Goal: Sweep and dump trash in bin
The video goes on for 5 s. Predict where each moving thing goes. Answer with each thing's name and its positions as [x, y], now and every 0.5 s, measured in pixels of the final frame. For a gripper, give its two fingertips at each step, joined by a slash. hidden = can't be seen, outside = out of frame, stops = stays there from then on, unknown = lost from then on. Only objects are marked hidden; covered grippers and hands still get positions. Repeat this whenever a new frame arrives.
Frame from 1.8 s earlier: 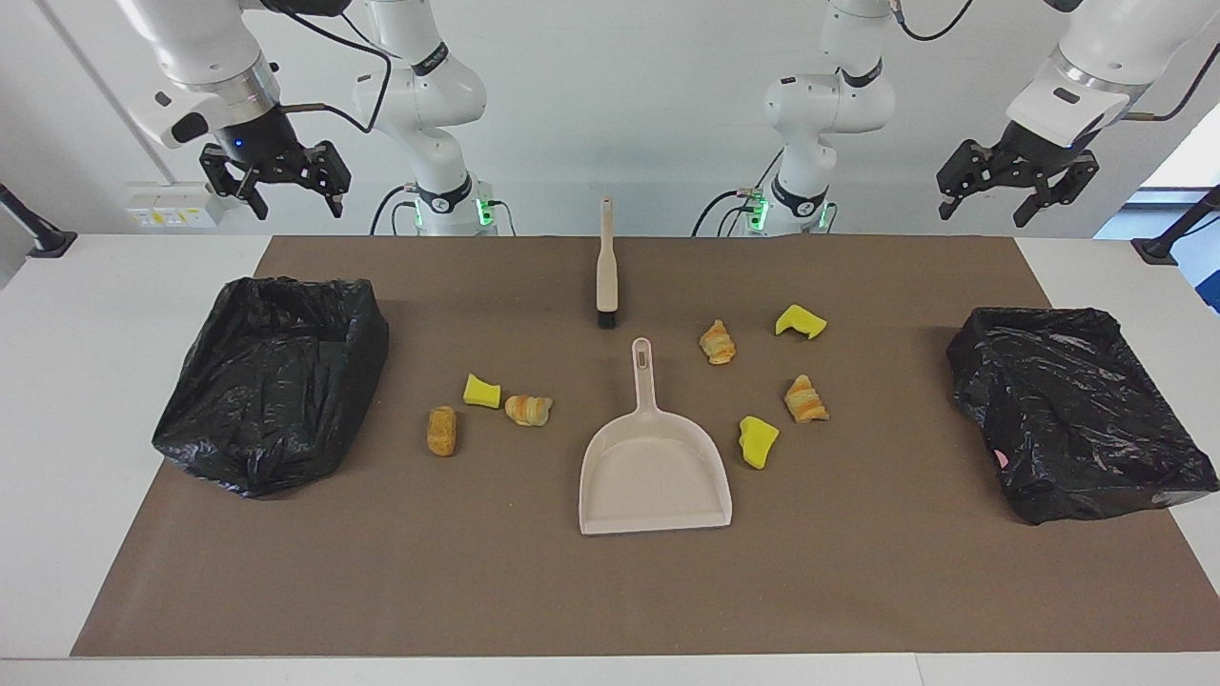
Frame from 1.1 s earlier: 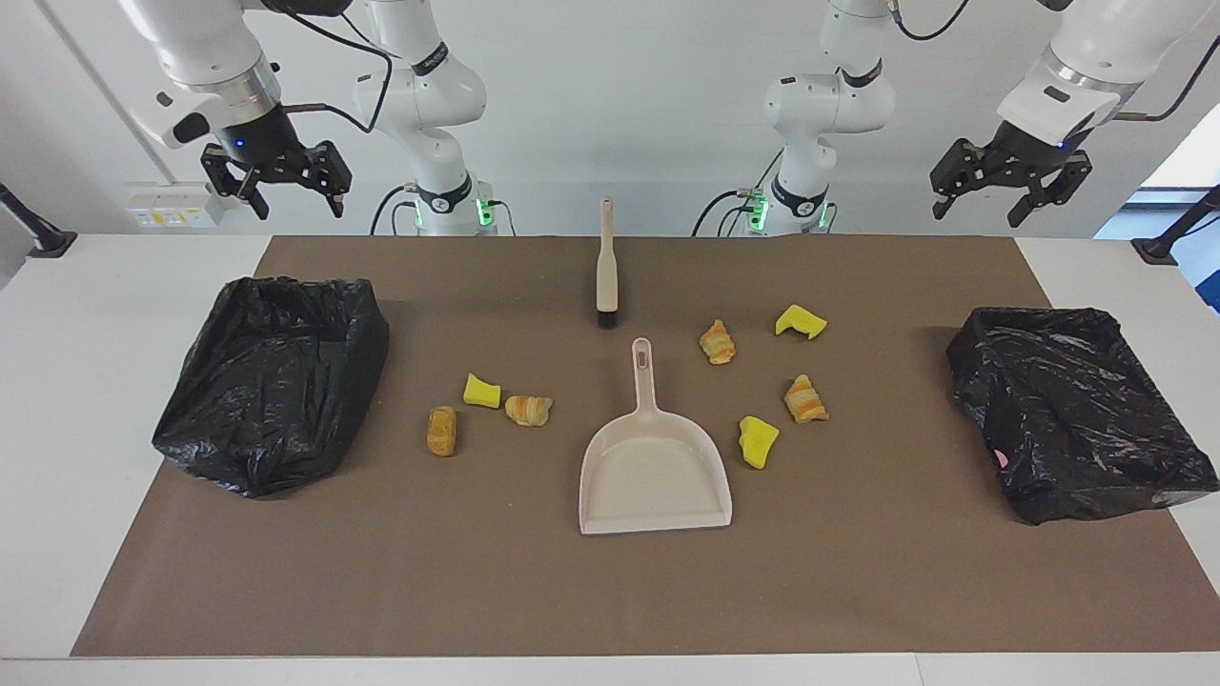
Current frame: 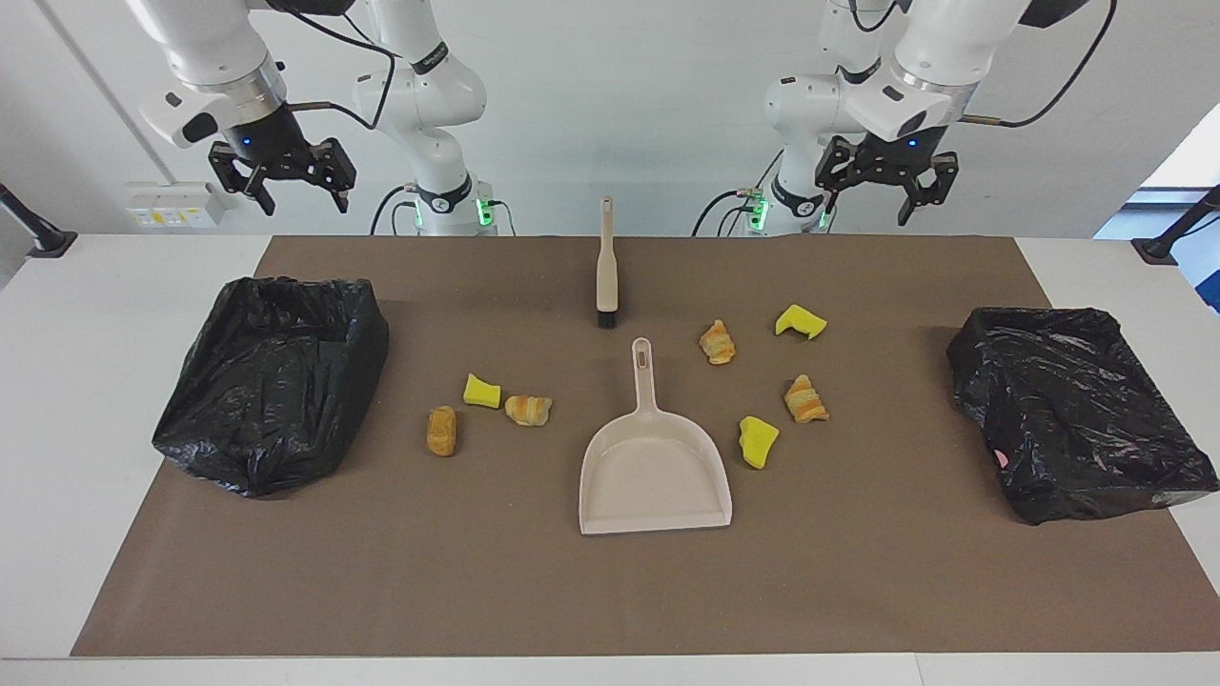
robot's left gripper: [829, 209]/[897, 219] [728, 211]/[789, 221] [661, 221]/[714, 231] [628, 225]/[675, 233] [615, 222]/[660, 230] [607, 220]/[651, 228] [588, 216]/[631, 223] [586, 211]/[620, 216] [592, 221]/[624, 226] [603, 227]/[618, 229] [623, 233]/[635, 234]

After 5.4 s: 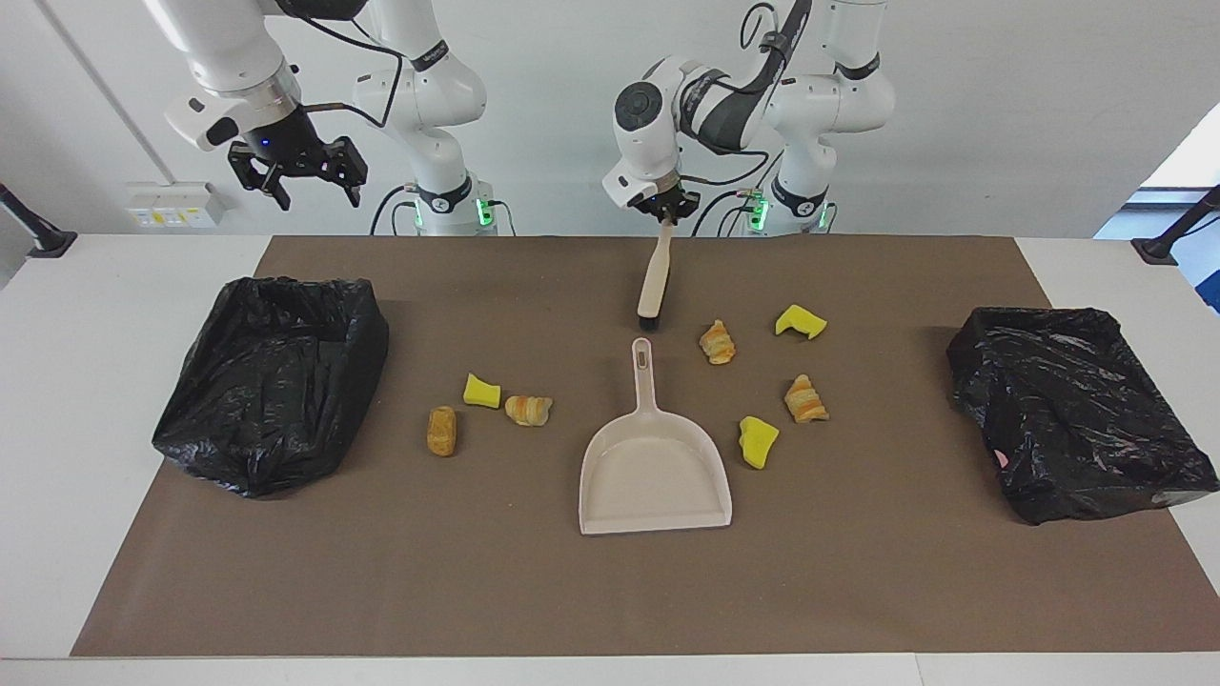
beige hand brush: [656, 271] [733, 269] [804, 300] [846, 314] [856, 304] [844, 316] [830, 335] [815, 355] [812, 360] [826, 337] [838, 337]
beige dustpan: [652, 457] [652, 457] [652, 457] [652, 457] [652, 457] [652, 457] [652, 457] [647, 460] [640, 463] [660, 445] [625, 382]
robot's left gripper: [662, 221]/[674, 222] [732, 213]/[745, 212] [786, 246]/[800, 244] [823, 264]/[836, 261] [816, 261]/[827, 255] [806, 276]/[816, 269] [788, 302]/[798, 296] [783, 313]/[796, 311] [792, 317]/[805, 317] [805, 287]/[819, 286] [809, 293]/[822, 290]
robot's right gripper: [290, 206]/[354, 203] [291, 213]/[359, 211] [354, 241]/[421, 242] [444, 278]/[509, 279] [548, 333]/[608, 336] [617, 363]/[672, 365] [617, 376]/[669, 376] [628, 386]/[646, 385] [618, 394]/[636, 392] [608, 370]/[626, 363] [549, 317]/[564, 307]

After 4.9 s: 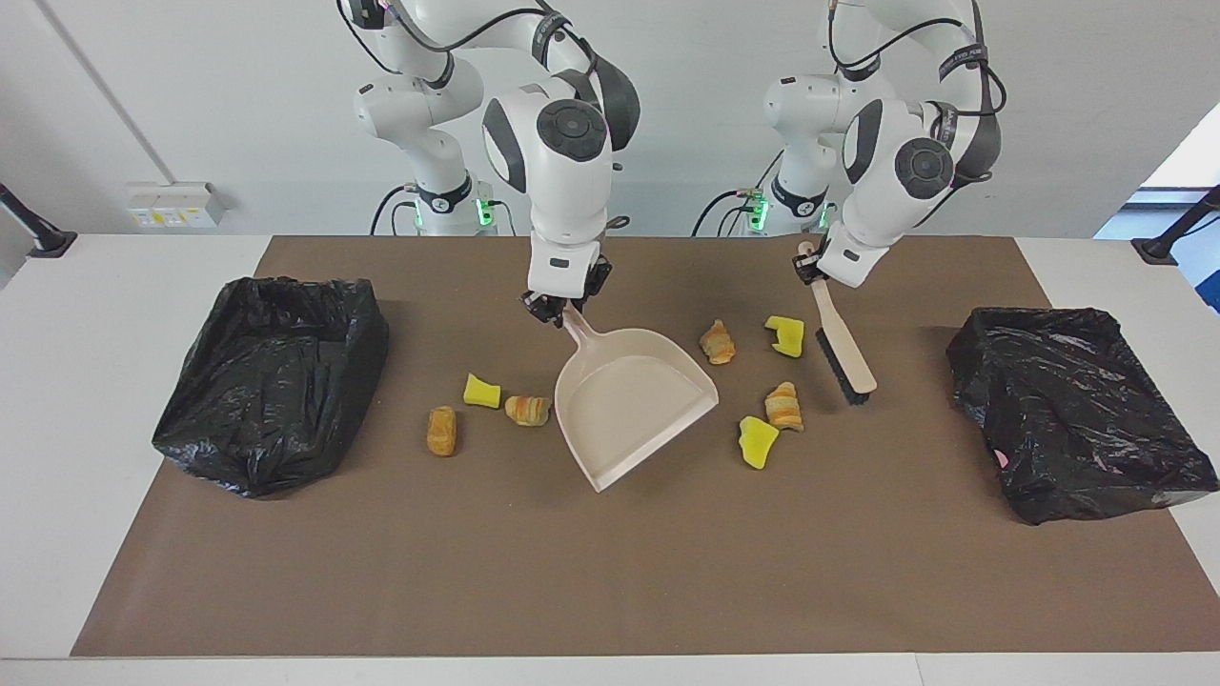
beige hand brush: [837, 328] [840, 357] [834, 382] [807, 388] [764, 378] [709, 338] [705, 312] [752, 288] [812, 295] [810, 292] [753, 296]
beige dustpan: [627, 393] [620, 358] [607, 339] [621, 341] [632, 340] [642, 334] stops
striped toy croissant: [783, 406] [783, 406] [783, 406] [775, 404] [732, 389] [682, 343] [670, 334] stops
notched yellow sponge piece: [785, 335] [785, 335] [785, 335] [784, 335] [785, 335] [785, 335] [785, 335] [785, 335] [785, 335] [784, 336] [742, 342]
yellow sponge chunk: [757, 440] [757, 440] [757, 440] [753, 440] [728, 439] [691, 414] stops
robot's left gripper: [807, 282]/[820, 279] [809, 313]/[822, 311] [813, 334]/[825, 334] [798, 337]/[811, 338] [767, 328]/[780, 333] [725, 287]/[738, 293] [712, 257]/[725, 261] [733, 226]/[747, 225] [781, 243]/[793, 239] [777, 247]/[788, 243] [717, 254]/[729, 252]
robot's right gripper: [559, 325]/[575, 316] [541, 326]/[549, 312] [531, 315]/[537, 301] [554, 313]/[561, 300] [566, 311]/[572, 298] [575, 305]/[582, 293] [575, 305]/[582, 293] [574, 304]/[582, 293] [573, 309]/[578, 296] stops

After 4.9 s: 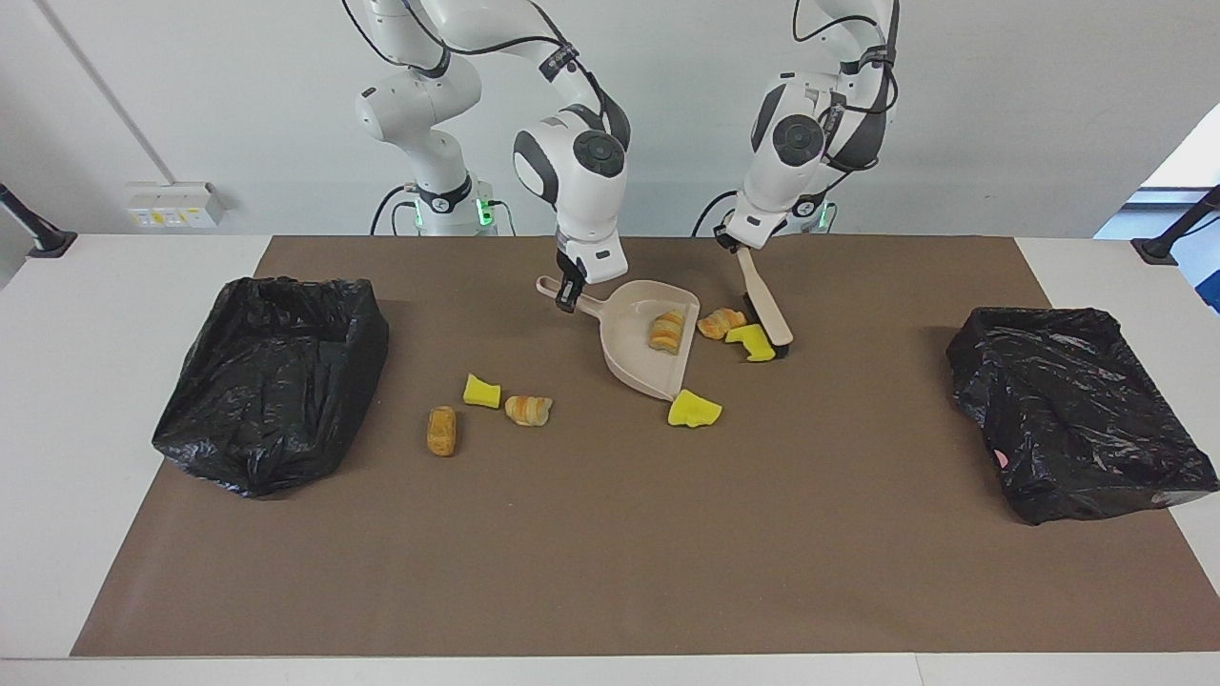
beige hand brush: [761, 295] [708, 301] [696, 304] [701, 313] [729, 342] [768, 390] [762, 405] [727, 372] [702, 328] [705, 312] [707, 296]
small toy croissant: [721, 324] [681, 318] [673, 324] [667, 332] [665, 344] [663, 347] [663, 347] [662, 346] [658, 342] stops
striped toy croissant: [665, 333] [634, 335] [629, 338] [626, 342] [623, 349] [621, 351] [621, 351] [621, 349] [621, 344] stops
notched yellow sponge piece: [751, 341] [691, 348] [672, 358] [659, 367] [648, 378] [644, 379] [644, 379] [638, 376] [620, 365] stops
yellow sponge chunk: [694, 410] [694, 410] [694, 410] [694, 410] [694, 410] [694, 410] [692, 409] [674, 399] [648, 378] [657, 371] [666, 365]
robot's left gripper: [728, 252]/[740, 249] [683, 258]/[695, 256] [661, 258]/[674, 258] [691, 257]/[704, 258] [737, 296]/[750, 301] [775, 334]/[789, 341] [792, 361]/[805, 368] [758, 324]/[769, 332] [725, 282]/[736, 289] [714, 257]/[725, 263] [721, 240]/[734, 243]

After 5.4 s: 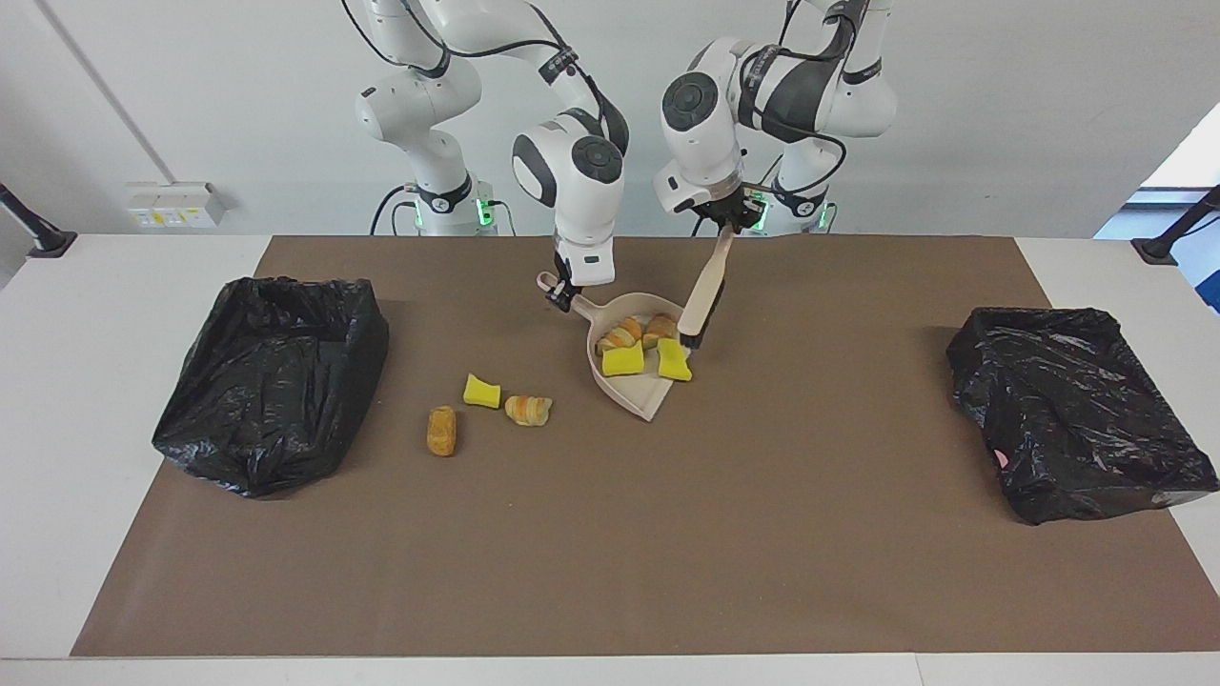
beige hand brush: [709, 284] [724, 276] [737, 269] [704, 264] [663, 254] [646, 254] stops
beige dustpan: [635, 345] [631, 348] [625, 351] [564, 349] [458, 341] [326, 313] [229, 294] [186, 322] [175, 327] [168, 314] [170, 295]
small toy croissant: [658, 332] [657, 334] [654, 335] [601, 332] [503, 321] [376, 293] [285, 285] [262, 316] [264, 330] stops
striped toy croissant: [620, 335] [616, 337] [610, 339] [550, 336] [447, 324] [319, 298] [223, 279] [208, 318] [217, 330] [233, 328] [242, 332]
notched yellow sponge piece: [621, 358] [617, 361] [609, 364] [545, 362] [438, 354] [307, 328] [213, 308] [198, 346] [208, 358] [214, 358] [229, 360]
yellow sponge chunk: [673, 360] [670, 363] [665, 366] [604, 369] [491, 360] [353, 333] [263, 321] [257, 358] [257, 368] stops
robot's left gripper: [725, 227]/[738, 230] [723, 213]/[737, 214] [718, 221]/[731, 219] [684, 217]/[696, 216] [644, 211]/[656, 211] [632, 213]/[644, 213] [632, 214]/[644, 214] [628, 217]/[646, 217] [625, 232]/[668, 234] [658, 290]/[707, 292] [754, 312]/[811, 318]
robot's right gripper: [564, 310]/[573, 299] [569, 309]/[579, 299] [550, 308]/[561, 298] [491, 299]/[505, 288] [382, 287]/[399, 275] [251, 261]/[268, 248] [138, 233]/[157, 222] [85, 255]/[103, 243] [70, 260]/[87, 246] [65, 242]/[82, 227] [65, 217]/[82, 202]

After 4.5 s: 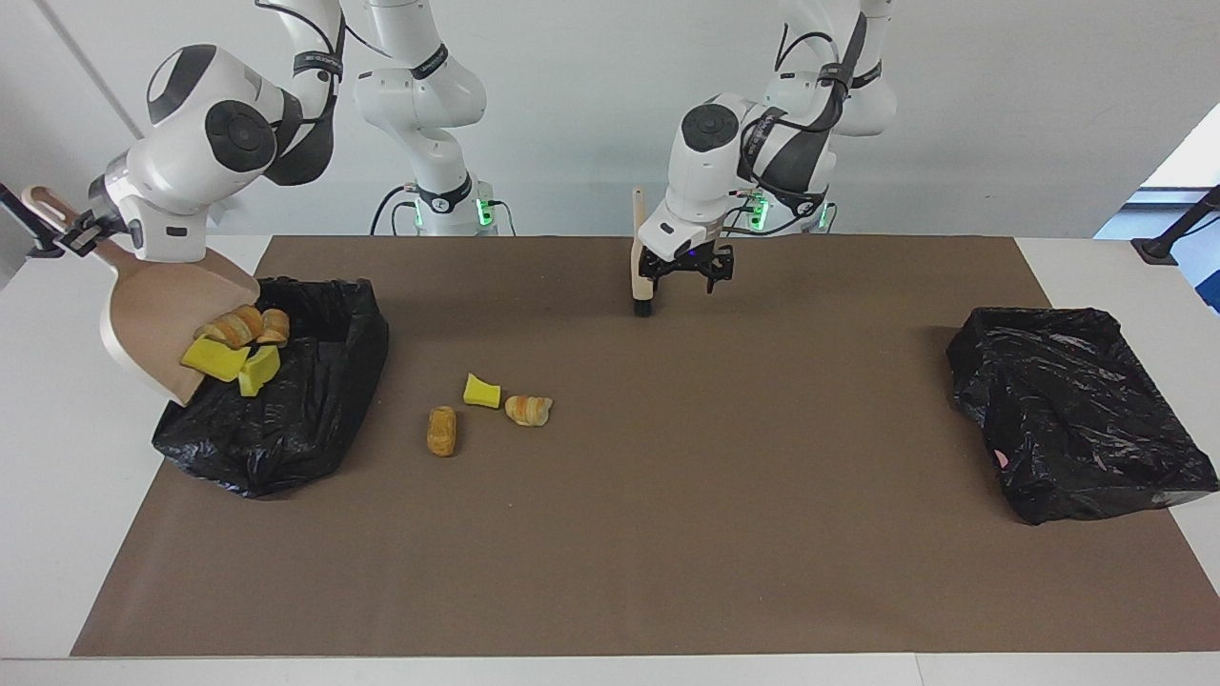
beige dustpan: [168, 314] [170, 296] [178, 253] [278, 246] [368, 296] [459, 346] [550, 395] [630, 428] [660, 446] stops
small toy croissant: [269, 328] [267, 328] [270, 328] [315, 326] stops
robot's left gripper: [655, 287]/[705, 289] [749, 313]/[805, 319] [874, 265]/[940, 273] [914, 234]/[983, 243] [916, 232]/[984, 241] [921, 231]/[990, 239] [921, 232]/[991, 240] [915, 231]/[984, 240] [923, 232]/[992, 240] [919, 231]/[989, 240] [902, 251]/[972, 261]
robot's right gripper: [65, 243]/[81, 228] [66, 218]/[83, 203] [71, 168]/[89, 153] [191, 170]/[207, 157] [300, 219]/[318, 208] [431, 262]/[450, 256] [537, 313]/[556, 313] [631, 352]/[650, 352] [652, 373]/[669, 374] [638, 380]/[675, 381] [621, 323]/[678, 324]

